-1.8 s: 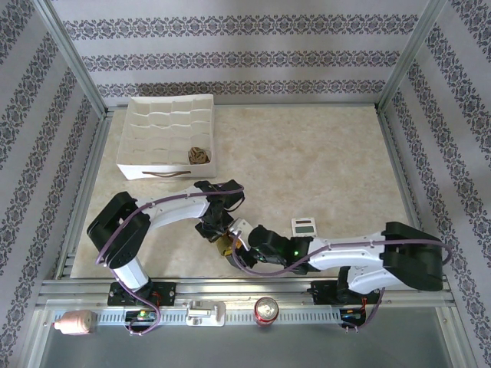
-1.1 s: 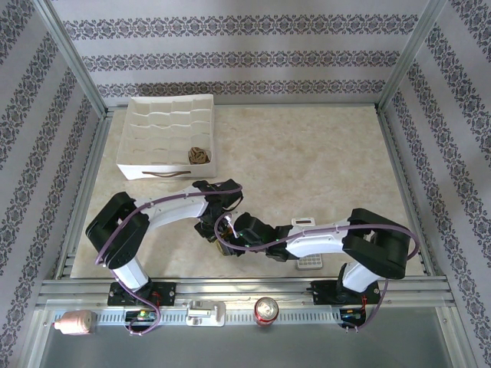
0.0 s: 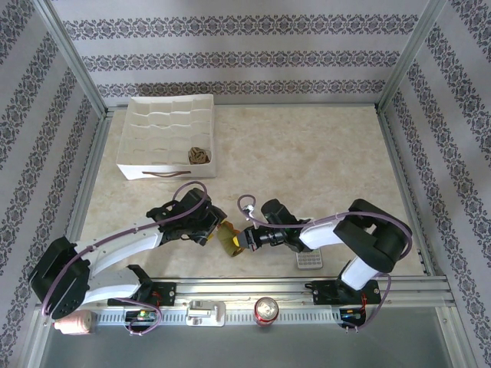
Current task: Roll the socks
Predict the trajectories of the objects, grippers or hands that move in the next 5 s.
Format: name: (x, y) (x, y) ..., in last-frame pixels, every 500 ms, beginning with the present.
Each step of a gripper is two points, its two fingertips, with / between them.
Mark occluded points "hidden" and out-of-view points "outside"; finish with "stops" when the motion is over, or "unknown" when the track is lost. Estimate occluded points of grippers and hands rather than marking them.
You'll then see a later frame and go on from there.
olive and orange rolled socks: (229, 238) (235, 241) (239, 238) (240, 235) (234, 229) (229, 211) (229, 202) (229, 204) (228, 202) (218, 179) (200, 148)
robot's left gripper: (213, 233)/(223, 220) (222, 239)/(232, 228) (232, 235)/(233, 235) (232, 234)/(233, 231) (227, 227)/(228, 224) (224, 208)/(225, 205) (225, 198)/(227, 195) (225, 199)/(227, 196) (223, 203)/(224, 200) (197, 195)/(205, 177) (161, 227)/(167, 214)
robot's right gripper: (236, 241)/(236, 241) (239, 240)/(239, 240) (242, 237)/(243, 238) (243, 232)/(256, 244) (234, 225)/(246, 242) (227, 211)/(235, 230) (222, 200)/(229, 220) (227, 195)/(232, 211) (228, 199)/(231, 206) (224, 173)/(227, 174) (201, 144)/(205, 143)

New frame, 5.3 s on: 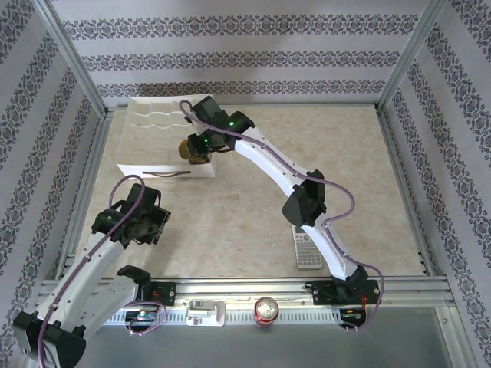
olive and orange rolled socks: (190, 149) (178, 155) (212, 161) (251, 168) (251, 165) (250, 167) stops
white divided organizer box: (167, 136) (167, 136) (194, 142) (235, 147) stops
brown rolled socks: (199, 156) (199, 156) (228, 162) (269, 169) stops
robot's left gripper: (159, 231)/(166, 218) (159, 233)/(165, 221) (158, 236)/(164, 223) (168, 234)/(174, 222) (173, 208)/(181, 197) (173, 202)/(181, 192) (173, 203)/(181, 193) (173, 203)/(181, 193) (172, 203)/(180, 192) (147, 206)/(166, 184) (121, 208)/(149, 197)
robot's right gripper: (193, 149)/(197, 148) (182, 155)/(185, 154) (218, 162)/(221, 161) (254, 168)/(258, 167) (254, 166)/(258, 164) (250, 172)/(253, 170) (247, 175)/(251, 174) (245, 168)/(258, 163) (256, 161)/(268, 158) (333, 173)/(364, 179) (317, 185)/(345, 184)

